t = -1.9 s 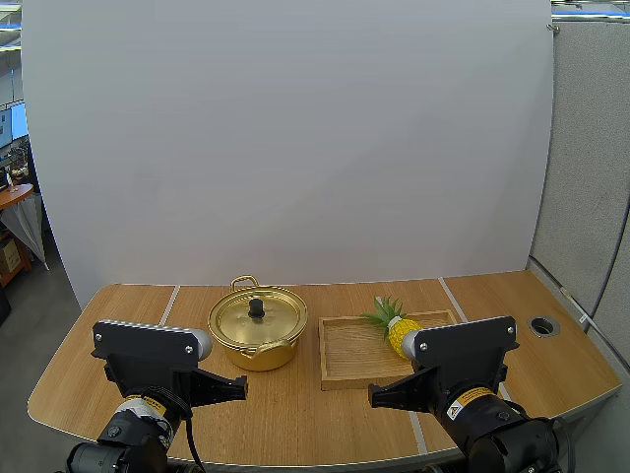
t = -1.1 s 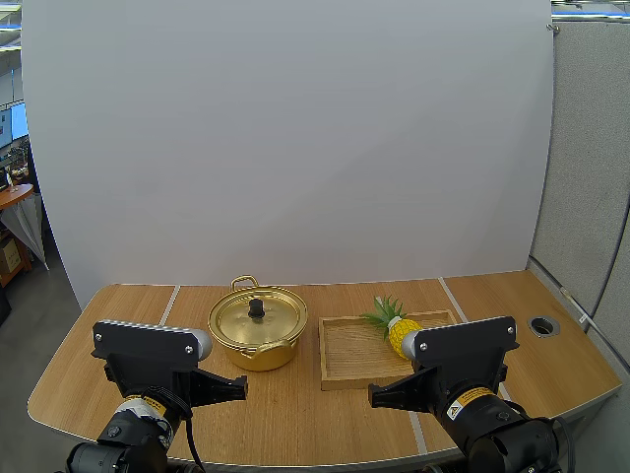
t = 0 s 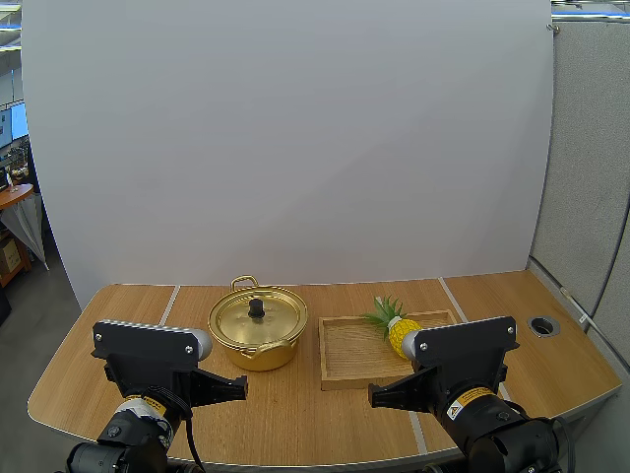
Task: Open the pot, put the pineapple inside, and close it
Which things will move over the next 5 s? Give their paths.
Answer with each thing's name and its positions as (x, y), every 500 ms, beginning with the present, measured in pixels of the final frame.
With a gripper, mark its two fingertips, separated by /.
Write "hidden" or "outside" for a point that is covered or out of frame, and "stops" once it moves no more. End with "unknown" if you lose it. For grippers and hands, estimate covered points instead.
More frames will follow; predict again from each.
left gripper: (181, 343)/(189, 343) (182, 344)/(190, 344) (175, 328)/(183, 328) (145, 276)/(153, 277) (136, 241)/(146, 242) (159, 230)/(169, 231) (187, 237)/(195, 237) (196, 248)/(220, 254) (221, 265)/(247, 271) (238, 283)/(265, 289) (244, 300)/(270, 306)
right gripper: (417, 348)/(425, 347) (417, 348)/(425, 347) (422, 323)/(430, 322) (440, 243)/(449, 243) (453, 246)/(461, 246) (454, 261)/(463, 261) (427, 274)/(436, 274) (403, 282)/(437, 281) stops

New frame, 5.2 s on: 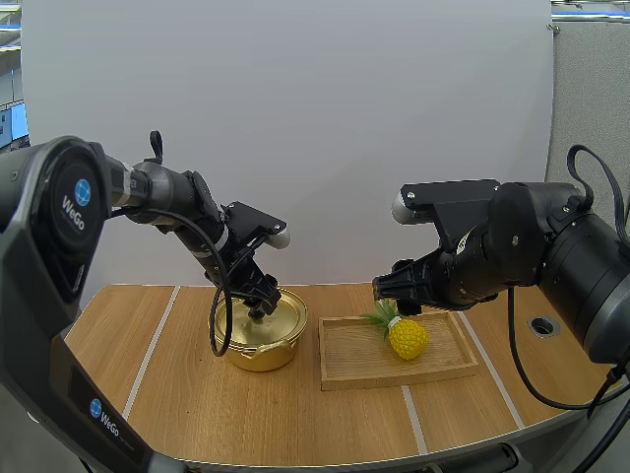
gold pot lid with black knob: (258, 316) (258, 316) (258, 316) (259, 314) (250, 163) (231, 37) (216, 1) stops
left gripper: (245, 305)/(270, 311) (246, 308)/(271, 314) (249, 311)/(265, 316) (252, 308)/(264, 312) (241, 155)/(254, 159) (230, 53)/(244, 57) outside outside outside outside outside
right gripper: (399, 284)/(439, 282) (399, 284)/(439, 282) (399, 284)/(439, 282) (399, 284)/(439, 282) (399, 284)/(439, 282) (397, 287)/(438, 283) (391, 297)/(431, 287) (390, 308)/(427, 292) (396, 318)/(432, 300) (394, 331)/(430, 314) (393, 344)/(428, 326)

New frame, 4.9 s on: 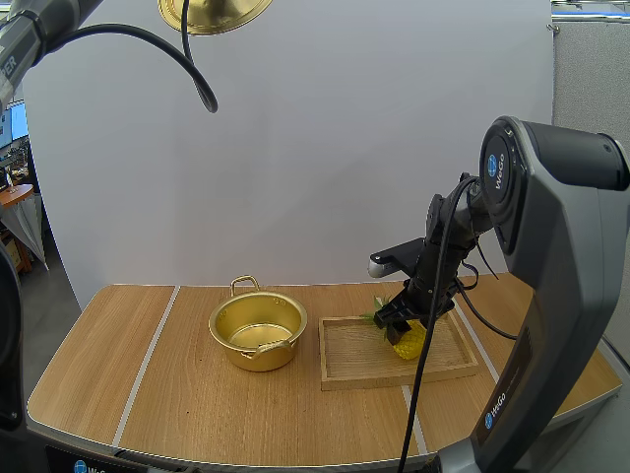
yellow toy pineapple: (401, 331) (401, 332) (391, 328) (340, 308) (289, 287) (259, 283) (260, 302) (261, 321) (262, 332) stops
right gripper: (393, 342)/(428, 325) (393, 350)/(425, 331) (383, 353)/(412, 332) (333, 336)/(362, 314) (283, 318)/(312, 295) (253, 313)/(283, 290) (254, 326)/(283, 304) (255, 339)/(284, 318) (255, 338)/(286, 317) (251, 293)/(286, 269) (267, 262)/(308, 231)

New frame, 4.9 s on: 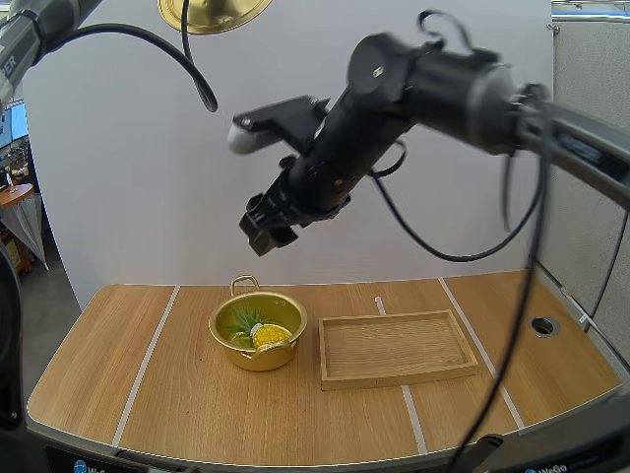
gold pot lid with black knob: (216, 0) (216, 0) (216, 0) (216, 0) (216, 0) (216, 0) (224, 66) (236, 149) (245, 231) (260, 276) (253, 299)
left gripper: outside outside outside outside outside outside outside outside (237, 224)/(250, 229) (252, 269)/(264, 274) (245, 293)/(257, 297)
right gripper: (258, 252)/(298, 224) (302, 299)/(348, 262) (346, 346)/(398, 300) (376, 369)/(432, 321) (377, 354)/(435, 307) (377, 335)/(435, 288) (383, 327)/(441, 282) (391, 323)/(449, 278) (396, 320)/(454, 276) stops

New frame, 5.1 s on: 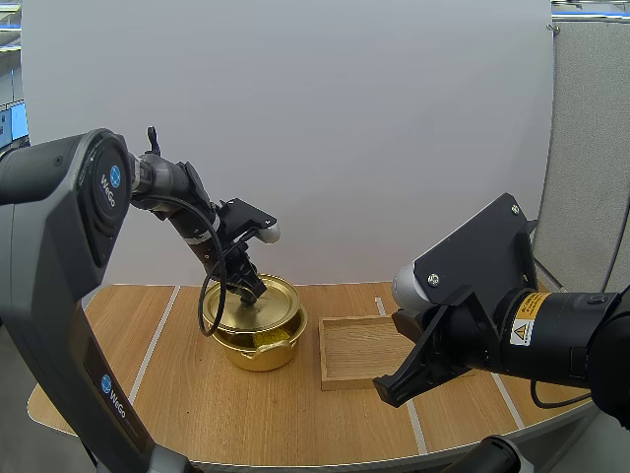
gold pot lid with black knob: (251, 304) (254, 309) (257, 314) stops
left gripper: (242, 298)/(254, 302) (242, 303)/(261, 311) (242, 308)/(268, 320) (237, 283)/(269, 298) (229, 238)/(267, 255) (212, 199)/(260, 220) (158, 182)/(230, 218) (136, 197)/(207, 224) (122, 219)/(186, 231) (137, 250)/(170, 251) (165, 293)/(177, 292)
right gripper: (396, 320)/(454, 276) (396, 320)/(454, 276) (396, 320)/(454, 276) (396, 320)/(454, 276) (396, 320)/(454, 276) (395, 320)/(454, 276) (394, 320)/(453, 276) (408, 292)/(465, 263) (426, 257)/(480, 246) (426, 274)/(456, 271) (416, 317)/(426, 316)

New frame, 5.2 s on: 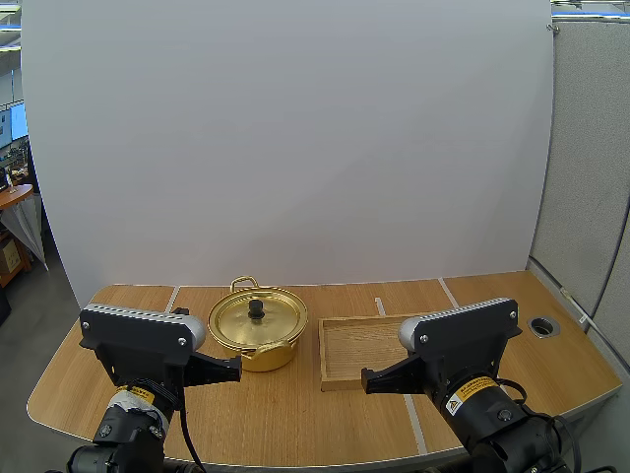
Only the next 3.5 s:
left gripper: (175, 312)/(184, 312) (183, 341)/(191, 341) stops
right gripper: (412, 332)/(420, 331) (412, 351)/(420, 350) (416, 350)/(424, 349) (422, 348)/(430, 347) stops

